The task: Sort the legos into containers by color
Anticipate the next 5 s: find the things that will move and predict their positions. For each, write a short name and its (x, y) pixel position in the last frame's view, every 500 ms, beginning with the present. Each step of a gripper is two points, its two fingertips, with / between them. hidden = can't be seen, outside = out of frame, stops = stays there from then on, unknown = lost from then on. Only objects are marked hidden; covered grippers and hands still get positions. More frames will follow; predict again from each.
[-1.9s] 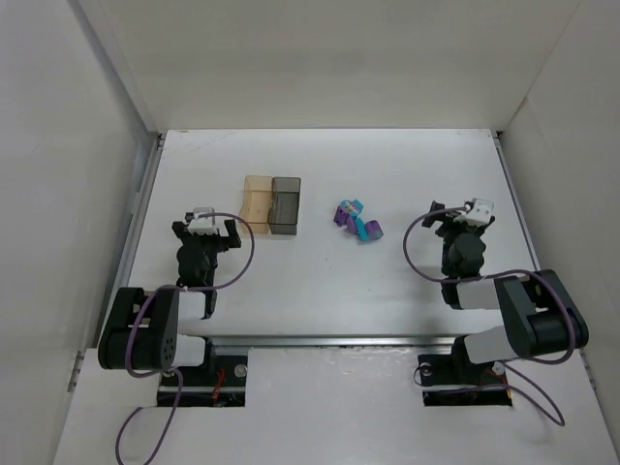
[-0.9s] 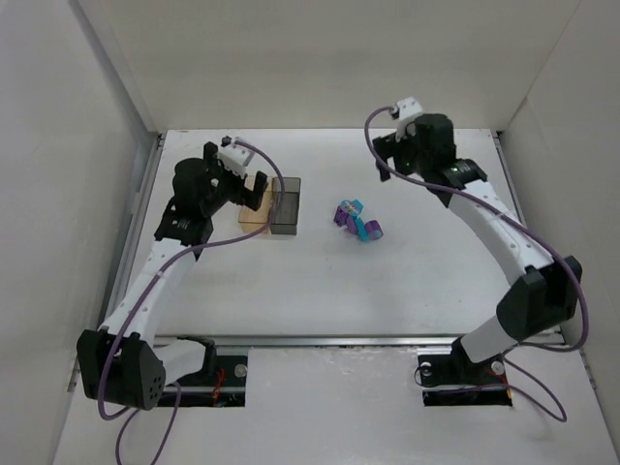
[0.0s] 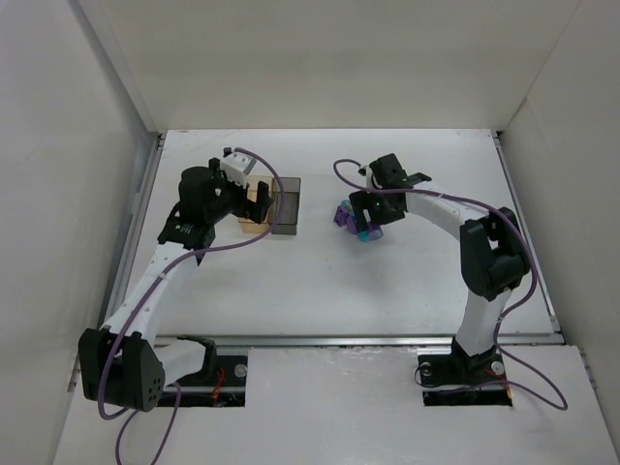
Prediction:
small purple lego: (352, 225) (352, 225) (347, 210) (335, 196) (321, 198) (318, 194) (299, 185) hidden (253, 217) stops
long teal lego: (360, 230) (361, 230) (358, 217) (345, 200) (333, 201) (333, 201) (336, 199) (344, 198) stops
rounded purple lego: (373, 230) (373, 230) (370, 217) hidden hidden hidden hidden hidden hidden hidden hidden
robot's left gripper: (241, 182)/(272, 199) (241, 183)/(272, 200) (255, 188)/(282, 211) (300, 177)/(317, 210) (315, 182)/(327, 209) (319, 189)/(324, 199) (297, 183)/(303, 192) (249, 186)/(259, 190) (244, 194)/(258, 200) (250, 193)/(276, 208) (294, 165)/(309, 188)
robot's right gripper: (359, 231)/(382, 223) (358, 237)/(379, 230) (356, 232)/(377, 226) (331, 212)/(349, 205) (323, 213)/(340, 206) (323, 211)/(340, 203) (331, 209)/(350, 205) (340, 205)/(360, 205) (340, 206)/(360, 205) (338, 205)/(358, 203) (337, 213)/(356, 200)

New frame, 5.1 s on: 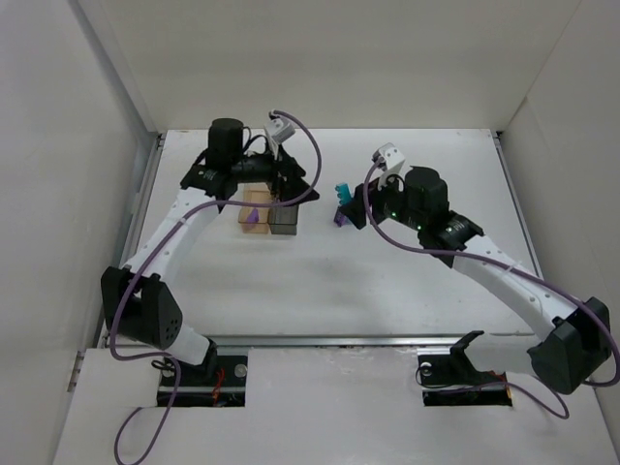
long teal lego: (344, 195) (341, 187) (340, 189) (336, 192) (330, 188) (321, 184) (322, 189) (321, 184) (310, 188) (292, 202) hidden
rounded purple lego: hidden (352, 191) (351, 191) (348, 193) (342, 190) (332, 186) (332, 189) (333, 185) (334, 187) (342, 188) (344, 189)
robot's left gripper: (307, 173)/(320, 195) (325, 177)/(338, 196) (331, 175)/(342, 189) (338, 183)/(342, 188) (334, 181)/(339, 186) (318, 173)/(325, 181) (323, 178)/(327, 189) (324, 174)/(329, 185) (307, 179)/(312, 188) (288, 182)/(296, 188) (280, 186)/(301, 202)
robot's right gripper: (340, 206)/(359, 193) (336, 199)/(357, 186) (334, 201)/(354, 186) (332, 203)/(352, 189) (327, 209)/(353, 189) (365, 177)/(389, 172) (343, 177)/(358, 184) (326, 183)/(332, 188) (334, 188)/(338, 191) (341, 185)/(348, 187) (341, 186)/(349, 186)

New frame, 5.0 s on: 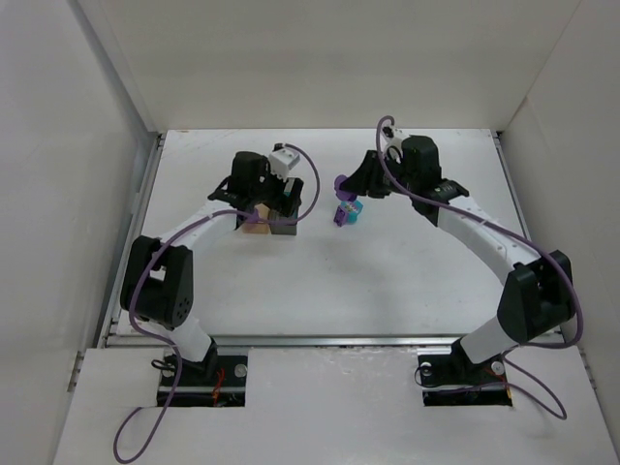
rounded purple lego: (344, 188) (342, 199) (336, 206) (336, 203) (335, 202) (275, 188) hidden (261, 196) hidden hidden (261, 195)
robot's left gripper: (279, 186)/(301, 202) (317, 181)/(319, 210) (334, 189)/(328, 222) (337, 197)/(336, 209) (337, 196)/(337, 207) (266, 179)/(274, 183) (250, 181)/(259, 184) (245, 185)/(269, 191) (307, 175)/(328, 201) (336, 200)/(354, 221) (339, 202)/(351, 215)
robot's right gripper: (341, 185)/(349, 186) (348, 204)/(351, 192) (336, 214)/(337, 200) (335, 212)/(337, 198) (334, 220)/(340, 188) (339, 203)/(361, 179) (346, 196)/(372, 176) (351, 195)/(380, 180) (379, 183)/(409, 182) (392, 178)/(424, 180) (390, 185)/(421, 186)

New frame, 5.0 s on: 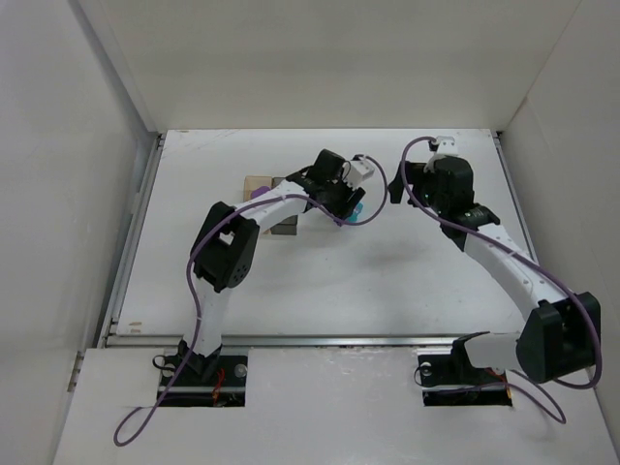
teal oval printed lego: (351, 207) (352, 207) (348, 209) (336, 189) (335, 193) (337, 198) (332, 199) (319, 197) (282, 190) (247, 194) (247, 195)
small teal square lego: (352, 217) (351, 216) (346, 219) (346, 187) (348, 190) (350, 195) (350, 198) (352, 199) (323, 187) (294, 211) (289, 224)
purple printed lego: (340, 216) (340, 215) (335, 215) hidden hidden (325, 201) (325, 201) hidden hidden hidden hidden
robot's left gripper: (340, 202)/(351, 214) (340, 206)/(347, 214) (341, 207)/(346, 213) (319, 185)/(323, 196) (322, 193)/(325, 205) (325, 194)/(328, 206) (325, 195)/(328, 207) (312, 193)/(317, 205) (267, 188)/(276, 195) (223, 196)/(235, 198) (227, 197)/(239, 199)
robot's right gripper: (391, 185)/(422, 186) (387, 183)/(418, 183) (391, 182)/(421, 182) (379, 182)/(406, 176) (351, 196)/(362, 185) (347, 193)/(353, 188) (345, 196)/(346, 194) (347, 195)/(348, 194) (317, 181)/(322, 181) (280, 206)/(288, 207) (272, 190)/(291, 190)

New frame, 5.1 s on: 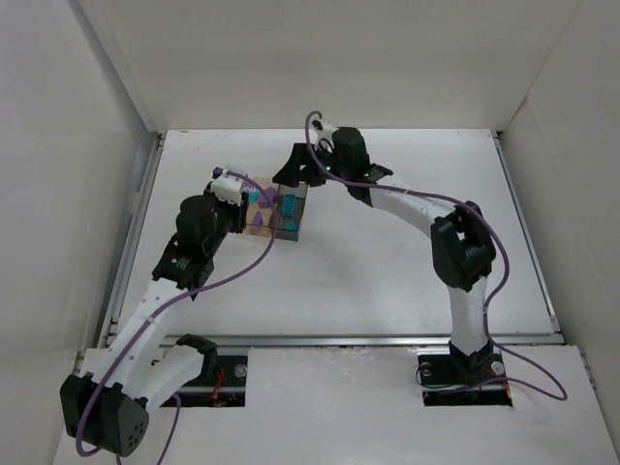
teal oval printed lego: (250, 195) (298, 205) (310, 202) (304, 196) (295, 189) (288, 210) (285, 227) stops
small teal square lego: (290, 226) (290, 226) (290, 226) (290, 226) (291, 226) (289, 225) (281, 220) stops
purple printed lego: hidden (285, 207) (295, 204) (284, 204) (265, 205) (265, 207) (264, 208) (264, 209) (260, 209) stops
robot's left gripper: (235, 197)/(246, 201) (286, 202)/(291, 212) (296, 199)/(300, 211) (270, 195)/(277, 203) (244, 196)/(262, 204) (229, 195)/(262, 202) (222, 192)/(256, 196) (218, 190)/(253, 194) (213, 188)/(249, 191) (211, 191)/(247, 193) (173, 222)/(210, 217)
robot's right gripper: (275, 179)/(294, 177) (313, 186)/(319, 173) (301, 204)/(302, 202) (310, 189)/(314, 189) (289, 182)/(295, 184) (280, 184)/(295, 190) (284, 180)/(308, 185) (291, 197)/(313, 204) (278, 187)/(299, 192) (329, 170)/(354, 177) (498, 165)/(531, 187)

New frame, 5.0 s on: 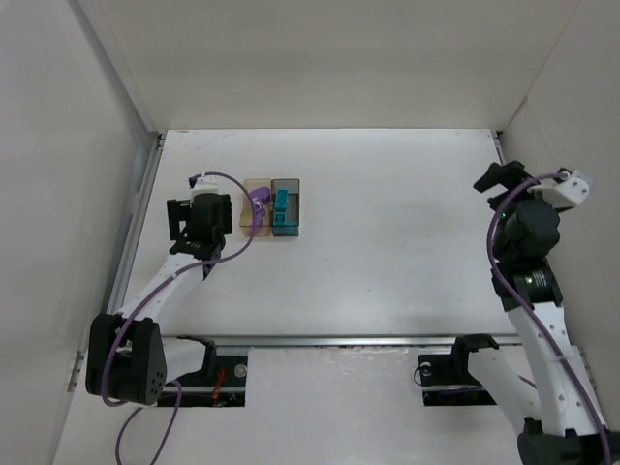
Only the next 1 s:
robot's left gripper: (177, 221)/(213, 217) (156, 234)/(193, 223) (158, 240)/(194, 228)
robot's right gripper: (494, 162)/(527, 185) (486, 198)/(521, 218) (497, 199)/(530, 223)

